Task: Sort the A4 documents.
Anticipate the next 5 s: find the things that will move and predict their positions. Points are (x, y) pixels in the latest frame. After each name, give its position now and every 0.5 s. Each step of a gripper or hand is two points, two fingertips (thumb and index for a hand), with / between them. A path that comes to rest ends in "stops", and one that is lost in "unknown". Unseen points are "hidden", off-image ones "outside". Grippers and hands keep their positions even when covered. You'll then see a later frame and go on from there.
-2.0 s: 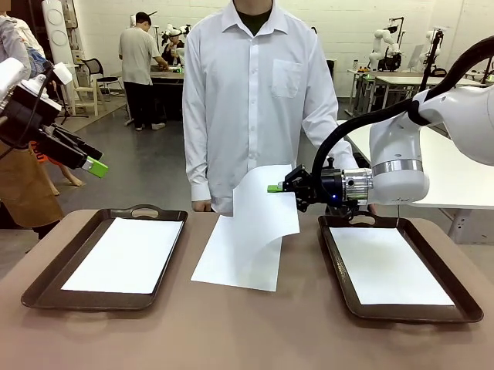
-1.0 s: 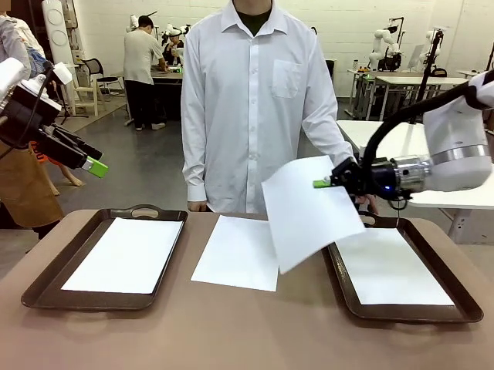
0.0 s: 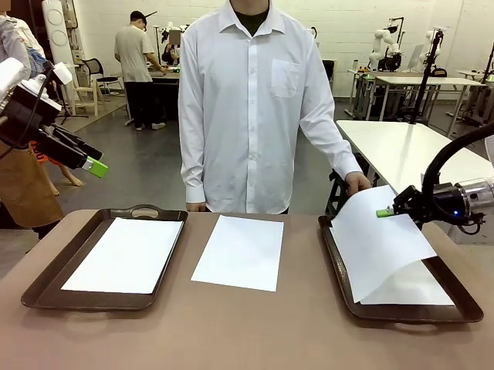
white A4 sheet: (367, 236) (373, 247) (378, 257) (382, 263) stops
hand on the right: (353, 195)/(375, 207) (354, 197)/(376, 209) (355, 198)/(377, 210) (355, 199)/(378, 210) (355, 198)/(378, 210) (335, 196)/(353, 204) (300, 199)/(307, 201) (290, 208)/(294, 209) stops
robot's right gripper: (377, 218)/(377, 218) (382, 234)/(382, 233) (392, 242)/(392, 242) (390, 252)/(388, 250) (401, 250)/(391, 241) (422, 248)/(401, 238) (429, 248)/(404, 237) (430, 248)/(403, 235) (430, 248)/(403, 235) (430, 248)/(403, 235) (432, 240)/(406, 229)

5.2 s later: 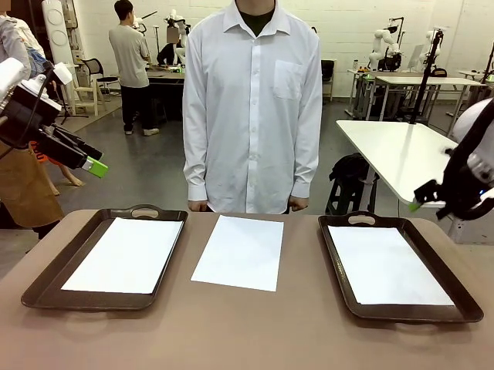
white A4 sheet: (242, 252) (242, 252) (242, 252) (242, 252) (242, 252) (242, 252) (242, 252) (242, 252) (245, 252) (258, 236) (272, 189)
hand on the left: (205, 212)/(199, 214) (204, 212)/(198, 214) (201, 212)/(196, 214) (201, 212)/(196, 214) (203, 212)/(198, 214) (204, 211)/(198, 213) (216, 195)/(211, 198) (228, 221)/(207, 227) (229, 221)/(215, 226) (233, 213)/(225, 214) (242, 184)/(237, 189)
hand on the right: (291, 208)/(295, 210) (290, 208)/(294, 210) (289, 208)/(293, 210) (289, 209)/(293, 211) (291, 210)/(295, 212) (292, 210)/(296, 213) (288, 200)/(292, 205) (284, 198)/(289, 204) (284, 207)/(291, 224) (279, 201)/(288, 218) (283, 183)/(293, 189)
robot's right gripper: (437, 215)/(411, 207) (445, 179)/(437, 180) (454, 179)/(455, 187) (451, 172)/(455, 182) (448, 176)/(451, 187) stops

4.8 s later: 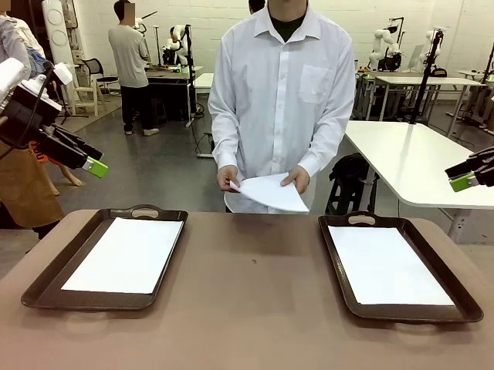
white A4 sheet: (271, 192) (273, 184) (272, 178) (269, 178) (265, 182) (262, 187) (259, 191) (256, 193) (254, 190) stops
hand on the left: (239, 187)/(234, 191) (246, 179)/(241, 185) (247, 174)/(244, 180) (245, 172)/(241, 178) (222, 174)/(213, 181) (187, 178)/(171, 187) (151, 182)/(128, 193) (135, 185)/(109, 200) stops
robot's left gripper: (105, 173)/(101, 159) (105, 173)/(101, 159) (105, 173)/(101, 159) (105, 173)/(101, 159) (105, 173)/(101, 159) (105, 173)/(101, 159) (105, 173)/(101, 159) (130, 177)/(124, 173) (158, 174)/(151, 189) (180, 175)/(176, 195) (194, 169)/(190, 190)

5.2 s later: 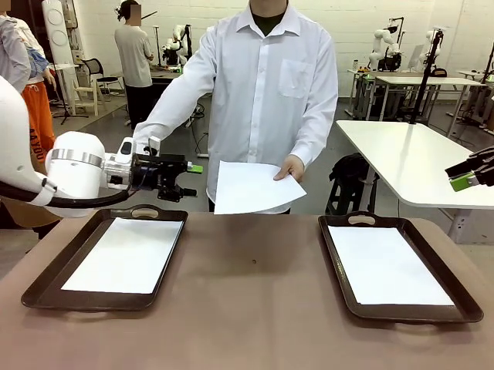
white A4 sheet: (252, 187) (251, 187) (252, 187) (253, 187) (254, 189) (254, 189) (256, 192) (255, 197) (246, 197) (230, 202) (212, 208)
hand on the right: (274, 179)/(286, 183) (272, 178)/(285, 182) (272, 178)/(285, 182) (273, 178)/(286, 182) (274, 180)/(286, 183) (274, 180)/(287, 184) (280, 182)/(292, 186) (288, 184)/(289, 191) (286, 196)/(289, 201) (288, 202)/(292, 206) (292, 206)/(296, 210)
robot's left gripper: (202, 172)/(197, 193) (218, 170)/(213, 193) (232, 168)/(229, 193) (235, 172)/(233, 190) (240, 180)/(240, 186) (238, 183)/(238, 184) (237, 183)/(237, 184) (237, 183)/(237, 183) (237, 183)/(237, 184) (237, 183)/(237, 184) (221, 191)/(221, 191)

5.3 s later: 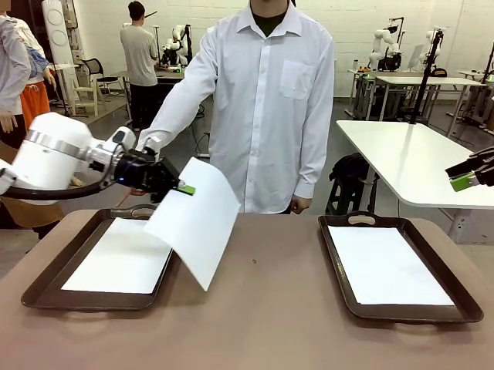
white A4 sheet: (201, 212) (159, 220) (146, 229) (138, 238) (135, 247) (128, 254) (123, 256) (123, 256) stops
hand on the left: (142, 193)/(117, 207) (141, 194)/(117, 208) (142, 195)/(118, 208) (144, 195)/(119, 208) (146, 198)/(121, 206) (146, 201)/(121, 205) (148, 202)/(119, 206) (160, 200)/(135, 204) (188, 192)/(174, 196) (218, 183)/(213, 186) (205, 199)/(201, 200)
robot's left gripper: (194, 195)/(194, 195) (157, 198)/(157, 198) (148, 213)/(148, 213) (126, 220)/(126, 221) (126, 229)/(126, 229) (113, 244)/(113, 245) (107, 240)/(106, 240) (108, 245)/(108, 245) (115, 242)/(110, 245) (119, 236)/(102, 246) (117, 228)/(95, 241)

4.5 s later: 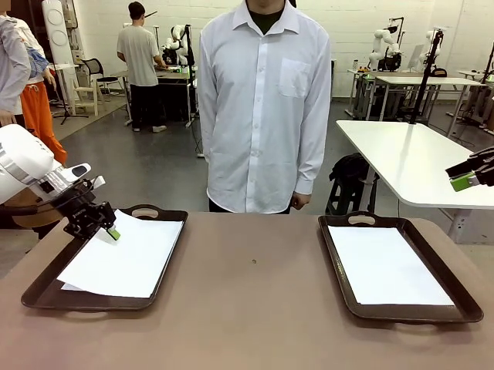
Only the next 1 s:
hand on the left: (218, 183)/(213, 186) (205, 199)/(201, 200) (205, 199)/(201, 200)
robot's left gripper: (119, 236)/(102, 246) (117, 228)/(95, 241) (115, 223)/(91, 236)

